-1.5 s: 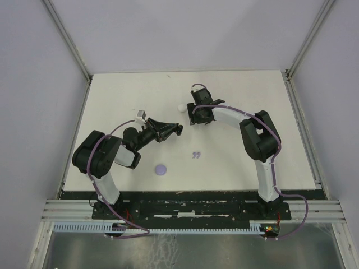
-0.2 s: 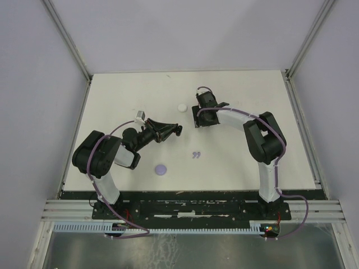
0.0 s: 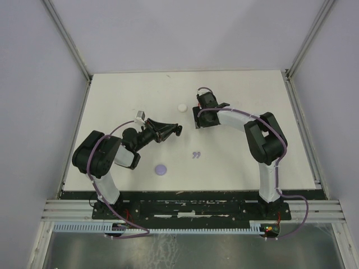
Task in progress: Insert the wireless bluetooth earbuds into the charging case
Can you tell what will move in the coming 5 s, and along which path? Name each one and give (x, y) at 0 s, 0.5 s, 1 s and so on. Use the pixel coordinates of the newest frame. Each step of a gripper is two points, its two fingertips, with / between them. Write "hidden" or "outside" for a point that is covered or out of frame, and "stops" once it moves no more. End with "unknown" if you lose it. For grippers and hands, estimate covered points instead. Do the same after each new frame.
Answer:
black earbud: hidden hidden hidden (209, 123) (209, 123) (209, 123) (209, 123) (210, 122) (205, 119) (189, 122) (182, 128)
robot's right gripper: (198, 126)/(209, 125) (199, 120)/(210, 118) (205, 119)/(215, 117) (205, 121)/(214, 119) (204, 121)/(212, 119) (205, 122)/(211, 121) (206, 122)/(210, 121) (209, 121)/(209, 121) (207, 109)/(207, 109) (187, 124)/(187, 124) (182, 127)/(182, 127)

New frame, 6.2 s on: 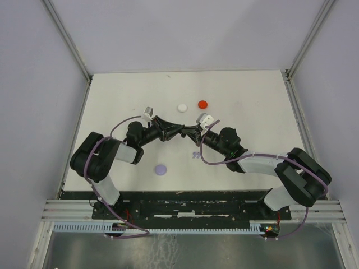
black round charging case: (183, 132) (183, 131) (184, 130) (185, 129) (182, 127) (179, 124) stops
robot's left gripper: (182, 129)/(182, 127) (182, 128)/(183, 126) (183, 128)/(183, 125) (183, 126)/(183, 124) (182, 125)/(182, 123) (174, 122)/(173, 119) (173, 119)/(172, 117) (176, 119)/(175, 116) (176, 120)/(175, 117) (176, 124)/(175, 121) (174, 118)/(175, 116)
robot's right gripper: (183, 129)/(183, 129) (183, 130)/(183, 130) (183, 129)/(183, 129) (183, 128)/(188, 122) (193, 110)/(203, 105) (197, 134)/(211, 128) (180, 134)/(194, 123) (174, 128)/(188, 116) (182, 124)/(198, 114) (186, 119)/(203, 110) (198, 119)/(217, 113)

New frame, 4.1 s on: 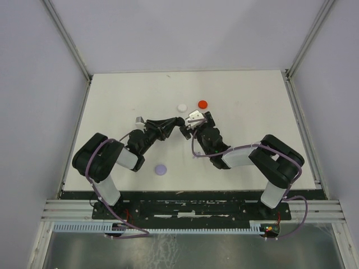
purple round charging case: (161, 170) (161, 170) (161, 170) (161, 170) (161, 170) (161, 170) hidden hidden hidden (165, 161) (164, 160)
robot's left gripper: (176, 122)/(175, 119) (176, 125)/(175, 122) (175, 118)/(176, 116) (173, 121)/(175, 119) (167, 121)/(172, 115) (148, 121)/(153, 114) (138, 130)/(144, 122) (133, 135)/(139, 126) (134, 138)/(140, 129) (134, 139)/(140, 130) (138, 139)/(144, 131)
robot's right gripper: (185, 123)/(201, 113) (188, 117)/(206, 109) (201, 125)/(219, 119) (202, 133)/(218, 127) (187, 145)/(201, 136) (172, 166)/(183, 155) (168, 175)/(177, 162) (157, 171)/(166, 158) (157, 162)/(168, 150) (157, 158)/(168, 145) (160, 165)/(170, 152)

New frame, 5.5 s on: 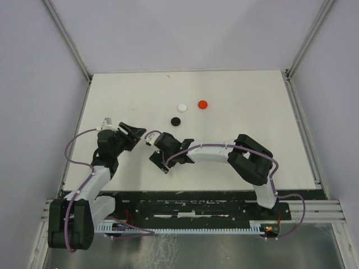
robot's left gripper: (139, 138)/(145, 130) (139, 138)/(144, 130) (141, 138)/(146, 130) (153, 139)/(157, 133) (170, 143)/(174, 139) (176, 147)/(180, 144) (180, 147)/(183, 145) (182, 145)/(183, 144) (183, 145)/(184, 144) (185, 140)/(186, 140) (185, 139)/(186, 138)
robot's right gripper: (162, 168)/(171, 157) (162, 166)/(169, 157) (165, 164)/(171, 156) (173, 148)/(178, 139) (182, 152)/(186, 143) (184, 152)/(187, 142) (183, 152)/(187, 143) (183, 152)/(187, 142) (183, 152)/(189, 138) (188, 134)/(203, 121) (191, 141)/(206, 130)

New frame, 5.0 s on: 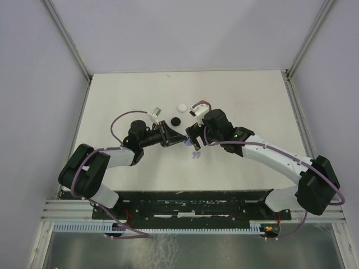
purple round charging case: (188, 141) (184, 134) (178, 130) (172, 128) (171, 127) stops
robot's left gripper: (185, 139)/(186, 138) (185, 136)/(186, 135) (170, 128)/(170, 126) (169, 127)/(169, 126) (168, 127)/(168, 125) (167, 127)/(166, 125) stops
robot's right gripper: (191, 141)/(206, 130) (192, 142)/(206, 131) (198, 145)/(211, 138) (200, 152)/(208, 148) (203, 153)/(210, 150) (203, 154)/(210, 150) (198, 150)/(205, 147) (197, 153)/(202, 150) (197, 153)/(201, 151) (198, 153)/(200, 152) (198, 146)/(200, 145)

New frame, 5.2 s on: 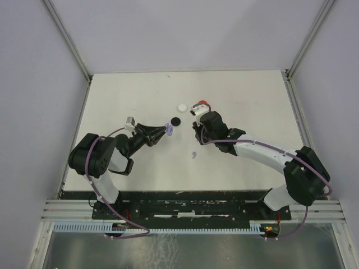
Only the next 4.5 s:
purple round charging case: (169, 129) (176, 126) (181, 123) (183, 124) (183, 124) (183, 124) (184, 124) stops
robot's left gripper: (166, 130)/(166, 128) (176, 126)/(176, 124) (179, 123)/(179, 121) (182, 124)/(182, 122) stops
robot's right gripper: (197, 136)/(199, 135) (195, 124)/(196, 123) (184, 122)/(186, 120) (183, 124)/(184, 122) (183, 124)/(184, 122) (184, 126)/(185, 124) (184, 126)/(185, 124) (185, 126)/(186, 124) stops

